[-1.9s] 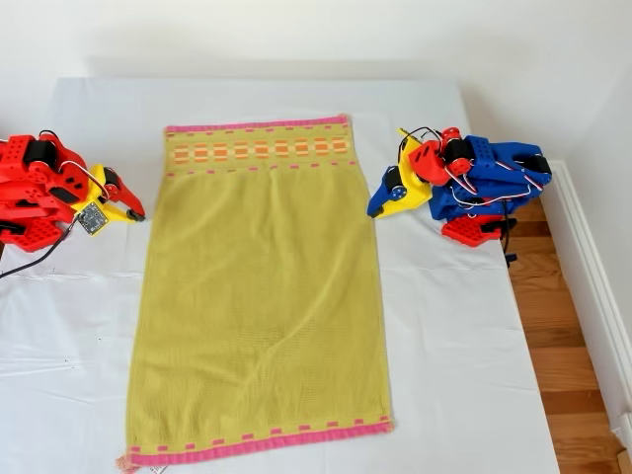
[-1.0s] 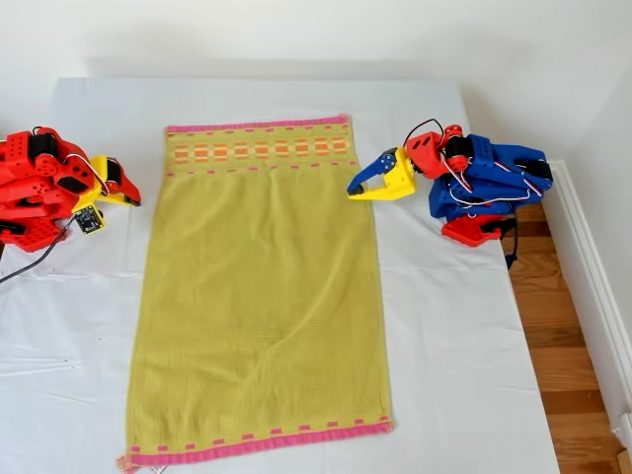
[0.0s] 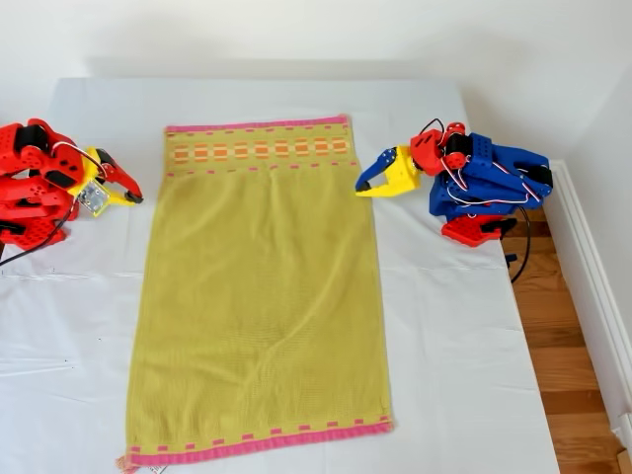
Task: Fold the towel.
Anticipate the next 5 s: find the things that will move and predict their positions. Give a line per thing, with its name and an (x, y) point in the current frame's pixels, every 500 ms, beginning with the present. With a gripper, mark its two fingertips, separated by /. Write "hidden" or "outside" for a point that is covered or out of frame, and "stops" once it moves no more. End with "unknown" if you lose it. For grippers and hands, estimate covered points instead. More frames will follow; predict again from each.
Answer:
left gripper: (138, 203)/(142, 199) (126, 187)/(131, 181) (164, 162)/(169, 156) (189, 143)/(193, 134) (184, 130)/(192, 111) (177, 129)/(186, 103) (166, 143)/(174, 115) (163, 146)/(172, 117) (173, 142)/(182, 115) (184, 147)/(193, 122) (183, 148)/(191, 126)
right gripper: (357, 194)/(357, 189) (360, 167)/(360, 161) (362, 155)/(361, 143) (364, 150)/(362, 131) (367, 162)/(365, 143) (367, 173)/(365, 155) (362, 184)/(358, 166) (355, 190)/(351, 173) (355, 191)/(350, 174) stops

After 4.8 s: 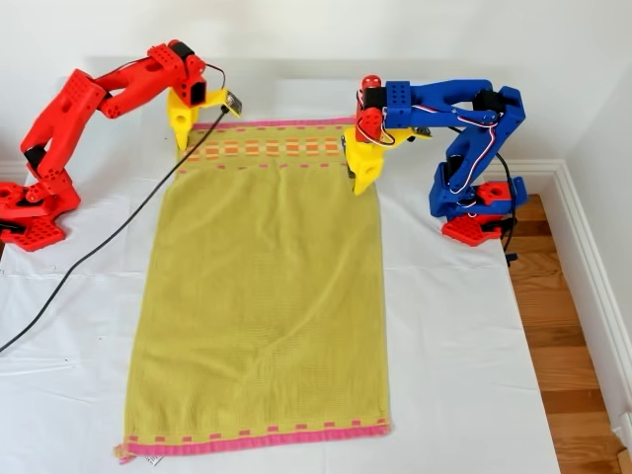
left gripper: (183, 150)/(192, 125) (183, 146)/(190, 127) (183, 142)/(189, 129) stops
right gripper: (357, 195)/(352, 178) (356, 195)/(351, 178) (356, 195)/(351, 178) (353, 183)/(349, 166) (349, 149)/(345, 131) (340, 135)/(338, 119) (343, 133)/(342, 117) (355, 136)/(353, 119) (351, 135)/(349, 118) (349, 130)/(347, 116) (348, 126)/(347, 115)

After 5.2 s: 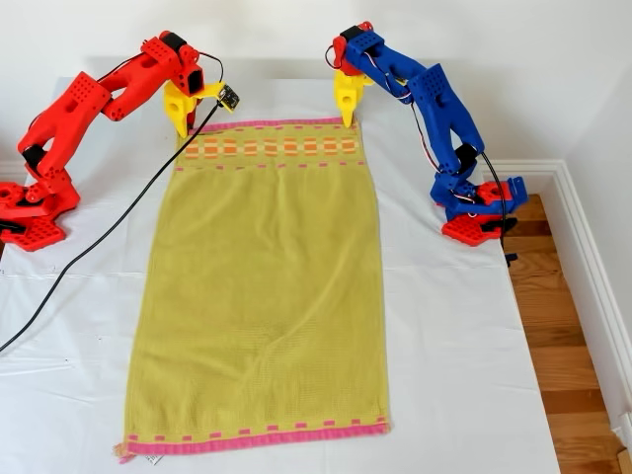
green towel with pink trim: (262, 289) (262, 289) (262, 290) (261, 290) (261, 287) (260, 290) (259, 309) (258, 327) (256, 336) (254, 346) (255, 348)
left gripper: (185, 137)/(191, 129) (185, 137)/(190, 129) (185, 137)/(190, 129) (184, 130)/(189, 122) (180, 115)/(186, 108) (169, 127)/(175, 121) (151, 189)/(158, 182) (132, 248)/(141, 240) (114, 294)/(123, 286) (95, 340)/(105, 332) (107, 385)/(119, 377)
right gripper: (348, 126)/(347, 116) (347, 128)/(346, 119) (346, 135)/(345, 127) (334, 132)/(332, 125) (330, 119)/(328, 112) (346, 130)/(345, 122) (358, 187)/(356, 177) (367, 241)/(364, 231) (363, 289)/(360, 278) (358, 336)/(355, 325) (362, 382)/(359, 370)

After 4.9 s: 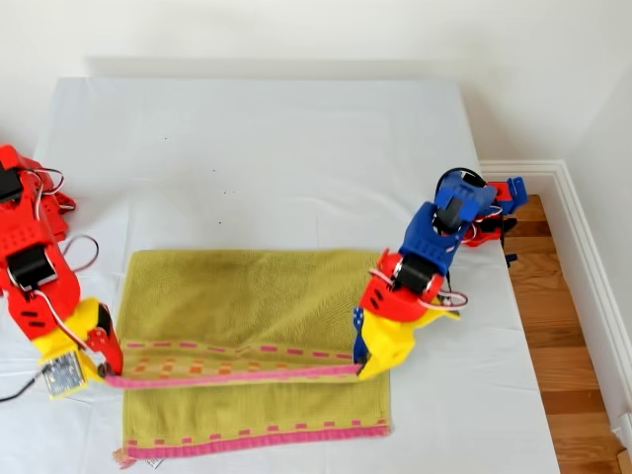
left gripper: (105, 381)/(117, 373) (116, 400)/(127, 394) (105, 430)/(161, 423) (116, 450)/(145, 446) (127, 453)/(134, 450) (136, 380)/(143, 377) (146, 308)/(151, 303) (152, 252)/(157, 246) (146, 264)/(151, 256) (143, 279)/(158, 243) (150, 284)/(161, 250)
right gripper: (361, 377)/(358, 365) (362, 402)/(359, 386) (387, 423)/(378, 399) (386, 391)/(379, 373) (385, 358)/(381, 346) (387, 322)/(383, 310) (388, 286)/(385, 275) (390, 258)/(388, 247) (392, 260)/(390, 248) stops

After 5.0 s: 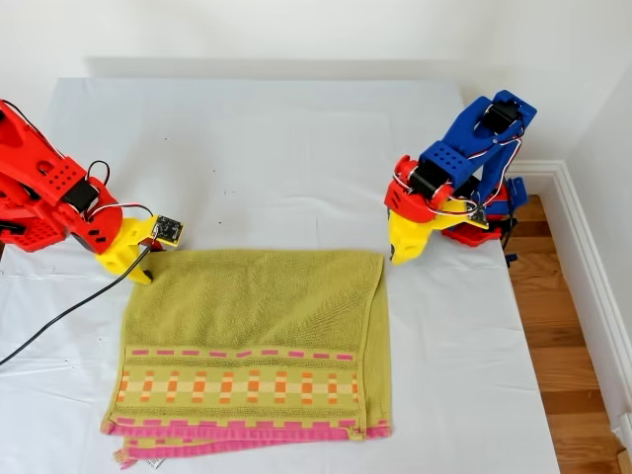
green towel with pink trim: (255, 350) (255, 350) (255, 350) (255, 350) (255, 350) (255, 350) (255, 350) (254, 350) (260, 340) (275, 327) (267, 305)
left gripper: (150, 284)/(161, 250) (151, 283)/(159, 254) (151, 282)/(158, 258) (152, 280)/(156, 263) (150, 280)/(154, 263) (149, 280)/(153, 263) (148, 280)/(152, 263) (144, 280)/(147, 263) (145, 280)/(147, 261) (154, 274)/(156, 255) (144, 248)/(146, 228)
right gripper: (394, 263)/(392, 251) (385, 265)/(384, 250) (377, 267)/(377, 248) (368, 270)/(369, 247) (369, 278)/(371, 247) (368, 281)/(371, 248) (363, 275)/(366, 252) (356, 279)/(360, 256) (358, 260)/(359, 242) (373, 237)/(371, 223) (373, 230)/(374, 213)

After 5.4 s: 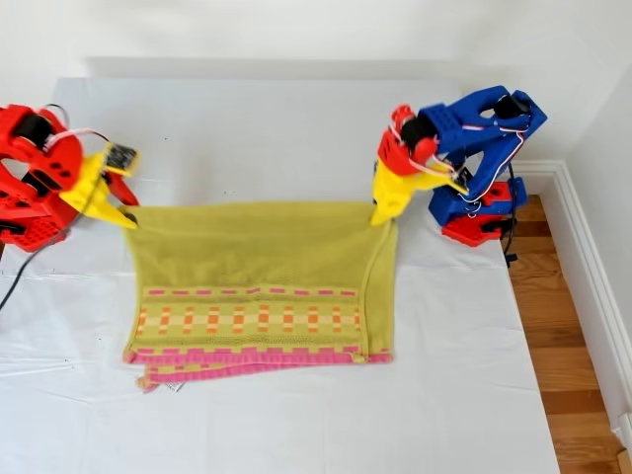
green towel with pink trim: (261, 287) (265, 310) (262, 322) (262, 326) (262, 326) (267, 330) stops
left gripper: (135, 228)/(137, 207) (139, 269)/(148, 253) (134, 303)/(144, 291) (134, 328)/(145, 315) (150, 346)/(161, 327) (170, 362)/(182, 344) (161, 365)/(185, 343) (126, 372)/(154, 348) (91, 372)/(122, 349) (65, 367)/(104, 346) (40, 362)/(86, 342)
right gripper: (373, 224)/(375, 205) (383, 275)/(382, 259) (376, 320)/(374, 305) (368, 348)/(367, 333) (363, 362)/(362, 347) (364, 365)/(363, 350) (362, 368)/(360, 347) (359, 371)/(356, 346) (374, 375)/(369, 348) (401, 380)/(393, 353) (427, 384)/(417, 358)

